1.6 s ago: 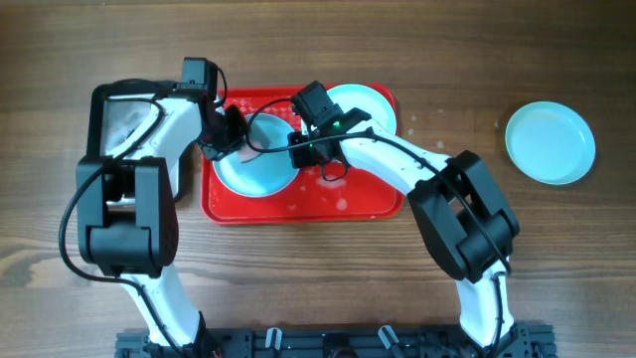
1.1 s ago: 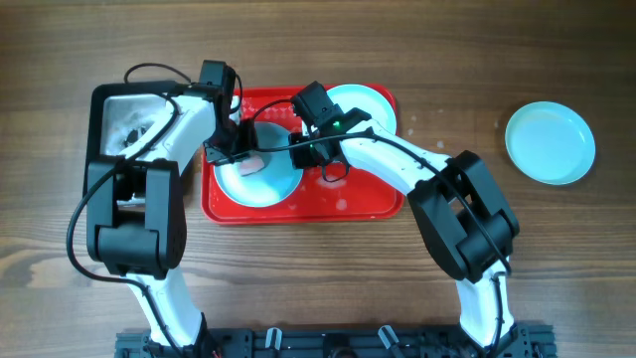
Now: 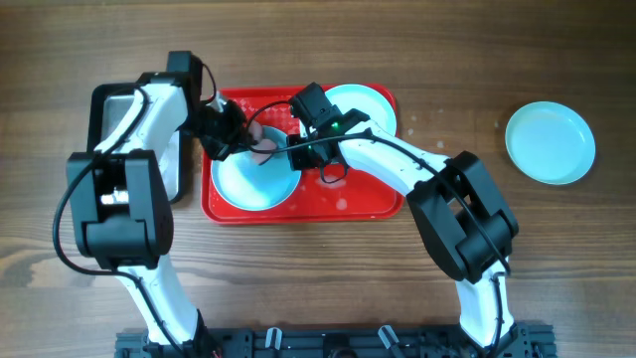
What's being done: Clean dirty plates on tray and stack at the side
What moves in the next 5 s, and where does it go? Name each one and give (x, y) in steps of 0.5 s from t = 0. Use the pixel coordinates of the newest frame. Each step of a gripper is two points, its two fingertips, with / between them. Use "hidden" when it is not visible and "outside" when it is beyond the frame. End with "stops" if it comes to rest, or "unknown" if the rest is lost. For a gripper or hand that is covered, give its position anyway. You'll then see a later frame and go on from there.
light blue plate: (255, 168) (255, 169) (255, 169) (254, 169) (253, 169) (254, 169) (252, 169) (249, 170) (261, 160) (331, 80) (313, 109)
pink sponge: (259, 144) (258, 151) (257, 157) (248, 160) (232, 163) (240, 167) (244, 162) (205, 139) (199, 131) (217, 131) (223, 143)
robot's left gripper: (259, 146)/(259, 145) (240, 167)/(240, 167) (242, 151)/(242, 151) (250, 161)/(250, 161) (233, 182)/(233, 182) (239, 157)/(239, 157) (255, 152)/(255, 152) (187, 130)/(187, 130) (204, 132)/(204, 132) (214, 132)/(214, 132) (222, 143)/(222, 142)
robot's right gripper: (297, 158)/(298, 158) (296, 159)/(297, 159) (295, 158)/(296, 158) (296, 159)/(296, 159) (295, 159)/(295, 159) (295, 159)/(295, 159) (295, 159)/(296, 159) (287, 166)/(298, 165) (298, 164)/(298, 164) (378, 83)/(379, 83) (344, 106)/(344, 106)

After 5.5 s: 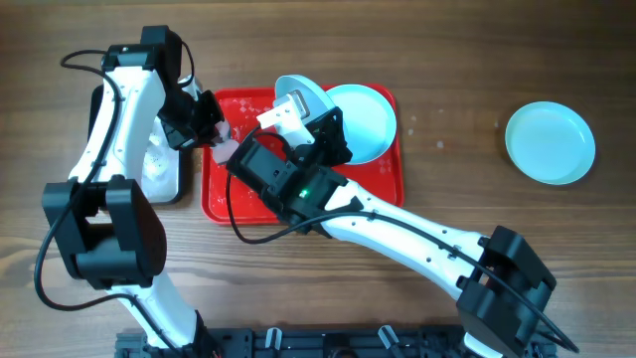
light blue plate: (307, 115) (305, 121) (302, 127) (300, 132) (301, 137) (348, 116) (454, 102) (558, 130) (556, 134) (553, 139) (552, 141)
pink sponge: (223, 143) (223, 144) (223, 144) (223, 144) (223, 144) (223, 145) (224, 145) (225, 145) (229, 144) (234, 144) (237, 143)
robot's right gripper: (338, 110)/(338, 110) (334, 112)/(334, 112) (332, 108)/(332, 108) (323, 114)/(323, 114) (324, 123)/(324, 123) (359, 108)/(359, 108) (517, 106)/(517, 107) (595, 158)/(595, 158) (578, 160)/(592, 183) (511, 92)/(530, 110) (366, 140)/(382, 146)

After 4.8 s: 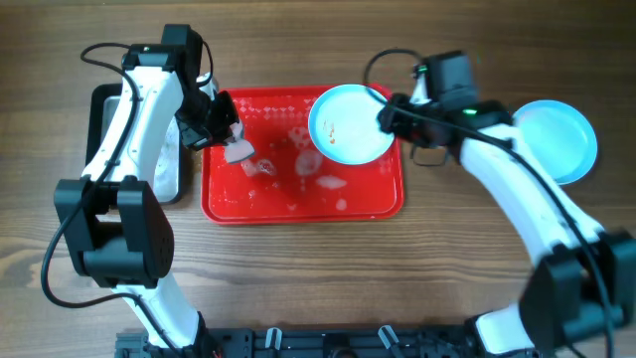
light blue plate: (353, 124) (353, 124) (323, 157) (318, 163) (315, 157) (311, 148) (313, 141) (312, 143) (309, 144) (305, 149) (302, 155)
pink sponge: (237, 143) (237, 143) (239, 144) (249, 151) (275, 156) (297, 157) (294, 151) (291, 138) (291, 138) (287, 145) (280, 146)
robot's left gripper: (234, 141)/(234, 141) (234, 141)/(234, 141) (235, 141)/(235, 141) (248, 152)/(248, 152) (254, 147)/(254, 147) (298, 155)/(298, 155) (290, 142)/(290, 142) (285, 153)/(285, 153) (287, 160)/(287, 160) (282, 137)/(282, 137) (237, 131)/(237, 131)
robot's right gripper: (379, 117)/(398, 125) (381, 144)/(391, 147) (348, 169)/(363, 169) (354, 138)/(367, 135) (355, 147)/(355, 147) (352, 150)/(353, 150) (353, 149)/(354, 149) (351, 150)/(352, 150) (350, 151)/(350, 151) stops

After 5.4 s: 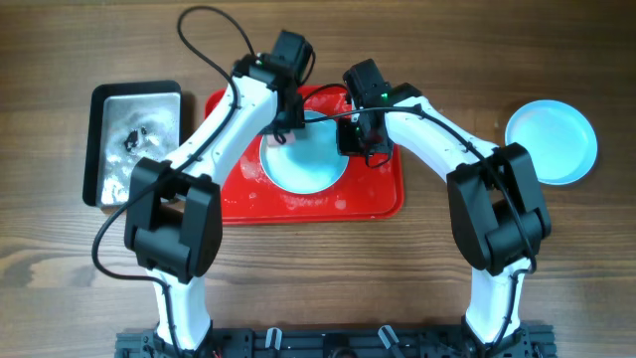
light blue plate: (304, 152) (305, 152) (304, 154) (303, 155) (304, 155) (306, 154) (308, 154) (318, 144) (334, 127) (385, 121) (386, 143)
pink sponge: (281, 132) (283, 159) (280, 159) (278, 159) (270, 160) (259, 163) (252, 164) (248, 162) (244, 159) stops
robot's left gripper: (278, 127)/(278, 127) (270, 152)/(270, 152) (269, 139)/(269, 139) (296, 151)/(296, 151) (258, 155)/(258, 155) (244, 151)/(244, 151) (246, 161)/(246, 161) (240, 156)/(240, 156) (240, 155)/(240, 155) (241, 151)/(241, 151) (241, 151)/(242, 150)
robot's right gripper: (348, 150)/(349, 150) (346, 150)/(346, 150) (347, 149)/(348, 149) (348, 149)/(349, 149) (339, 151)/(340, 151) (348, 149)/(348, 149) (352, 124)/(372, 125) (328, 151)/(345, 154) (370, 129)/(371, 129) (397, 89)/(397, 89) (404, 116)/(438, 118)

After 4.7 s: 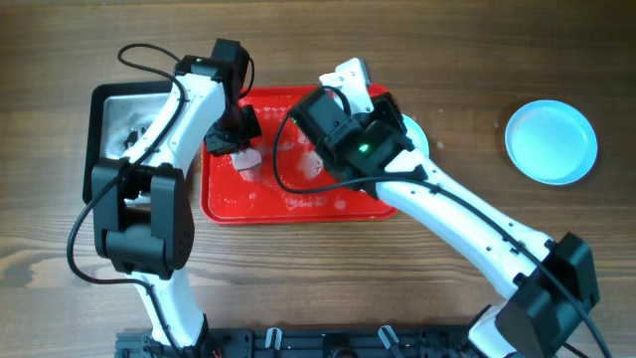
light blue plate: (390, 135) (384, 149) (366, 133) (375, 122) (381, 112) (388, 102) (390, 99) (371, 125) (481, 125) (564, 124) (559, 132)
pink sponge: (244, 155) (244, 155) (244, 156) (244, 156) (244, 156) (244, 156) (244, 156) (244, 157) (244, 157) (229, 157) (191, 157)
robot's right gripper: (387, 100)/(387, 99) (428, 124)/(457, 135) (404, 147)/(405, 147) (422, 126)/(422, 126) (414, 111)/(414, 111) (416, 96)/(417, 95) (402, 72)/(403, 72) (400, 111)/(400, 111) (532, 114)/(532, 114) (590, 172)/(591, 172) (581, 116)/(601, 150)

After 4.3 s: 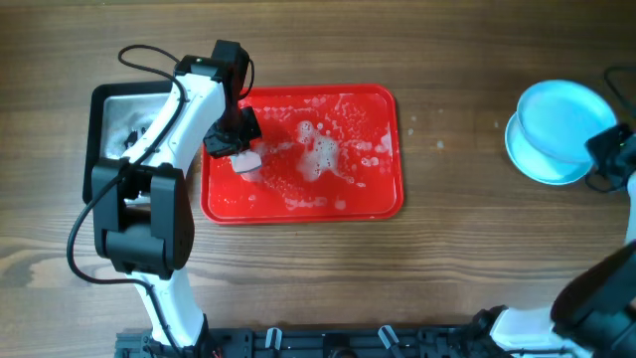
light blue plate: (566, 121) (561, 129) (557, 136) (553, 142) stops
pink sponge: (244, 157) (207, 157) (169, 156) (139, 159) (143, 173) stops
robot's left gripper: (241, 153)/(241, 153) (241, 153)/(241, 153) (174, 131)/(174, 131) (123, 154)/(135, 143) (109, 162)/(147, 129) (109, 162)/(147, 129) (109, 162)/(147, 129) (109, 162)/(147, 129) (113, 129)/(162, 94) (147, 169)/(200, 164) (161, 193)/(210, 188)
robot's right gripper: (607, 153)/(607, 154) (584, 152)/(595, 173) (514, 93)/(558, 116) (506, 97)/(551, 118) (518, 93)/(573, 108) (512, 153)/(575, 163) (439, 188)/(491, 176) stops

